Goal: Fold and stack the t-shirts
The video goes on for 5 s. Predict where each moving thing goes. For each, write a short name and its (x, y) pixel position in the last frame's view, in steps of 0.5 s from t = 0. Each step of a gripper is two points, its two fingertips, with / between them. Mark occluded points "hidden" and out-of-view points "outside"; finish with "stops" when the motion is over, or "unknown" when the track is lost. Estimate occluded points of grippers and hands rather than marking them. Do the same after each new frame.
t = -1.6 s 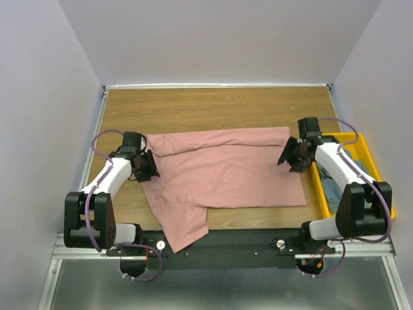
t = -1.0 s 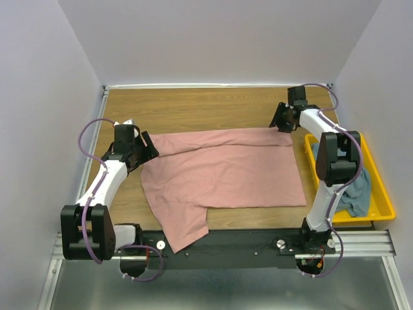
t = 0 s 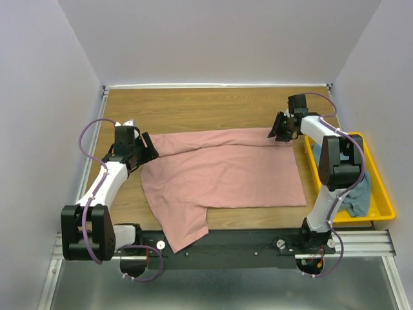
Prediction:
robot's left gripper: (143, 159)/(157, 153) (147, 154)/(159, 149) (154, 155)/(164, 150) (157, 152)/(165, 148) (164, 146)/(167, 145) (172, 143)/(172, 143) (175, 128)/(175, 128) (179, 123)/(179, 123) (179, 118)/(179, 118) (180, 123)/(180, 123) (180, 124)/(180, 124)
robot's right gripper: (269, 137)/(275, 139) (266, 131)/(271, 134) (254, 131)/(259, 134) (253, 136)/(258, 138) (253, 137)/(258, 139) (253, 137)/(258, 140) (227, 141)/(233, 140) (184, 148)/(187, 146) (176, 142)/(180, 140) (176, 139)/(180, 137) (179, 139)/(180, 139)

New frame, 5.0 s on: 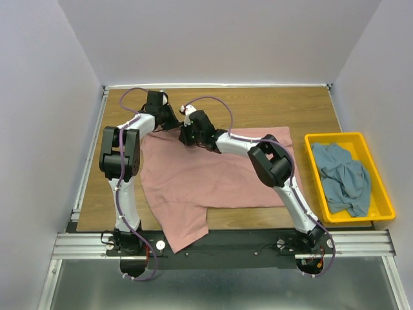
robot's left gripper: (180, 124)/(180, 124) (177, 123)/(177, 123) (170, 135)/(170, 135) (165, 156)/(165, 156) (168, 165)/(168, 165) (170, 172)/(170, 172) (161, 173)/(172, 166) (163, 172)/(171, 166) (169, 168)/(173, 166) (155, 167)/(160, 164) (158, 138)/(159, 138)
robot's right gripper: (179, 139)/(180, 139) (179, 138)/(179, 138) (190, 151)/(190, 151) (193, 154)/(193, 154) (196, 158)/(196, 158) (198, 160)/(198, 160) (200, 163)/(203, 158) (205, 156)/(210, 152) (208, 158)/(214, 153) (224, 147)/(230, 145) (263, 130)/(269, 133)

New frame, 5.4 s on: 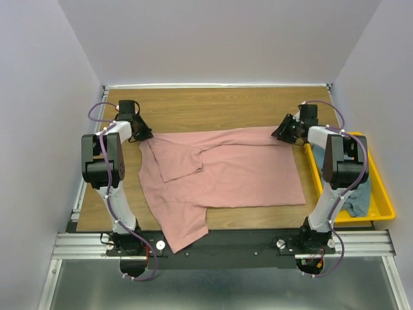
pink t-shirt: (216, 175) (214, 165) stops
robot's left gripper: (150, 136)/(151, 135) (147, 128)/(149, 126) (174, 115)/(182, 115) (204, 129)/(208, 131) (209, 139)/(212, 140) (208, 137)/(210, 138) stops
robot's right gripper: (272, 135)/(277, 138) (277, 124)/(282, 127) (282, 124)/(288, 128) (282, 129)/(287, 133) (282, 129)/(287, 133) (282, 129)/(287, 133) (282, 129)/(287, 134) (282, 130)/(287, 134) (282, 130)/(287, 134) (282, 131)/(287, 135) (281, 134)/(287, 138)

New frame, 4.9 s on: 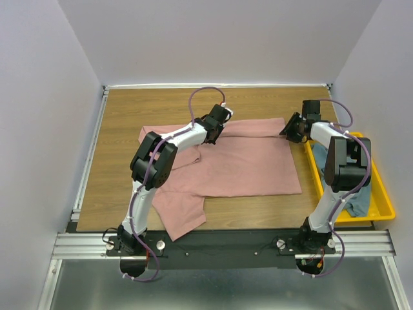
robot's left gripper: (208, 138)/(208, 138) (207, 138)/(208, 139) (208, 139)/(208, 139) (209, 142)/(209, 142) (209, 140)/(209, 140) (208, 140)/(208, 140) (208, 140)/(208, 140) (208, 141)/(208, 141) (207, 141)/(207, 141) (206, 141)/(206, 141) (200, 131)/(209, 137)
robot's right gripper: (281, 134)/(287, 138) (281, 136)/(286, 140) (280, 136)/(286, 140) (280, 136)/(286, 140) (281, 135)/(286, 139) (283, 136)/(286, 139) (285, 136)/(287, 138) (285, 134)/(287, 136) (288, 134)/(288, 134) (291, 134)/(291, 134) (288, 129)/(293, 132)

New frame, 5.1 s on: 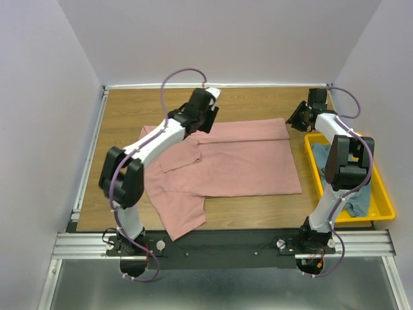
pink t-shirt: (214, 165) (214, 165) (213, 159) (215, 146) (216, 142) (216, 142) (216, 142) (216, 142) (215, 143) stops
robot's left gripper: (196, 121)/(207, 125) (147, 135)/(156, 132) (148, 129)/(156, 125) (151, 109)/(158, 105) (136, 136)/(144, 133) (147, 166)/(154, 164) (151, 167)/(158, 165) (151, 166)/(157, 165) (151, 166)/(151, 166) stops
robot's right gripper: (287, 123)/(292, 126) (276, 122)/(280, 125) (275, 120)/(278, 123) (275, 105)/(280, 109) (282, 123)/(289, 126) (281, 155)/(289, 158) (282, 158)/(289, 161) (282, 158)/(290, 161) (287, 160)/(295, 163) (290, 164)/(297, 168) (289, 170)/(296, 174)

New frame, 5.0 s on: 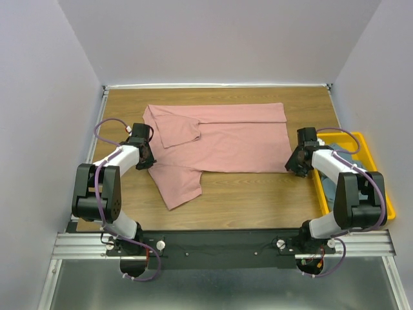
pink t-shirt: (212, 144) (212, 144) (213, 145) (214, 139) (214, 134) (214, 132) stops
robot's left gripper: (148, 166)/(148, 166) (149, 166)/(149, 166) (147, 167)/(147, 167) (149, 150)/(149, 150) (151, 138)/(151, 138) (149, 138)/(149, 138) (150, 136)/(150, 136) (148, 135)/(152, 134) (153, 144)/(164, 141) (172, 168)/(181, 168) (177, 170)/(177, 170)
robot's right gripper: (289, 169)/(296, 174) (293, 170)/(293, 170) (298, 171)/(298, 171) (297, 149)/(297, 149) (295, 135)/(295, 135) (294, 135)/(294, 135) (293, 135)/(293, 135) (290, 134)/(296, 137) (288, 135)/(299, 139) (272, 149)/(285, 153) (269, 151)/(282, 155)

